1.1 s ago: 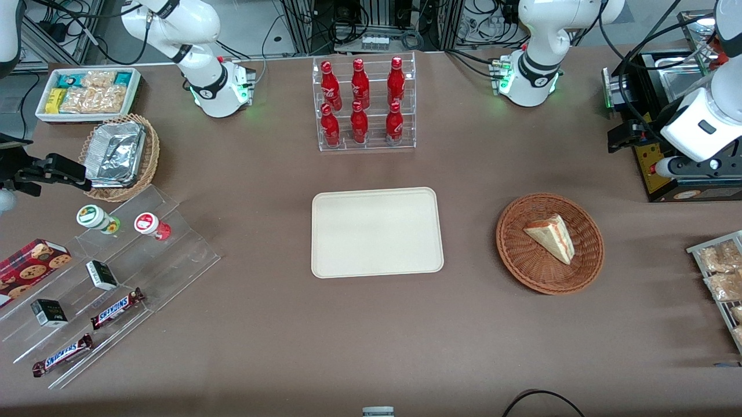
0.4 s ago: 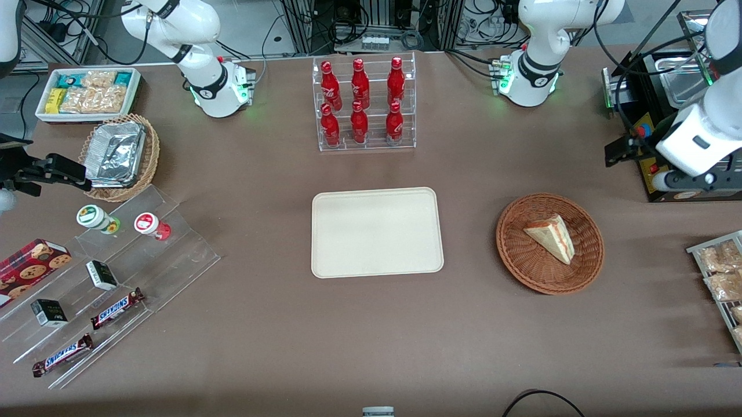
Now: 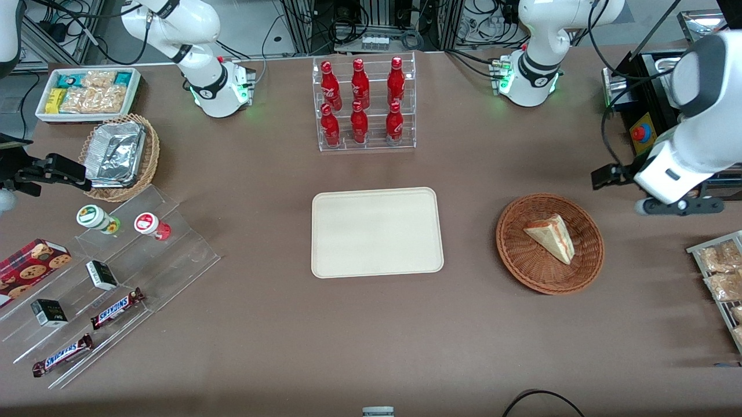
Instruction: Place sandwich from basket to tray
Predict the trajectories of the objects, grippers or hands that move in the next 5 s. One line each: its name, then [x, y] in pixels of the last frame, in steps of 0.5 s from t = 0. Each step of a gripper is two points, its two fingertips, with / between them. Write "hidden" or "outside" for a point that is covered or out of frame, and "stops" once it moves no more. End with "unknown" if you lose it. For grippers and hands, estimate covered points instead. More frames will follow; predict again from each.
triangular sandwich: [552, 237] [552, 237] [552, 237] [552, 237] [552, 238] [552, 239] [550, 238] [540, 230] [501, 230] [448, 232] [396, 234]
gripper: [596, 185]/[639, 184] [573, 208]/[609, 203] [566, 221]/[595, 205] [560, 235]/[580, 212] [550, 239]/[568, 216] [544, 241]/[563, 219] [542, 236]/[555, 222] [538, 221]/[544, 215] [497, 211]/[503, 210] [438, 216]/[443, 215] [392, 219]/[397, 218]

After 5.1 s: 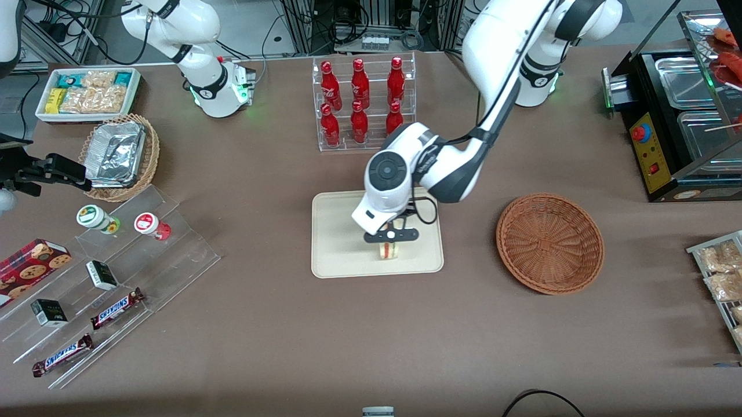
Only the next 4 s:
gripper: [387, 219]/[393, 218] [373, 220]/[378, 220] [373, 218]/[378, 217] [368, 217]/[381, 215] [355, 219]/[386, 214] [355, 214]/[390, 208] [377, 208]/[415, 202] [445, 211]/[486, 208] [518, 194]/[560, 196]

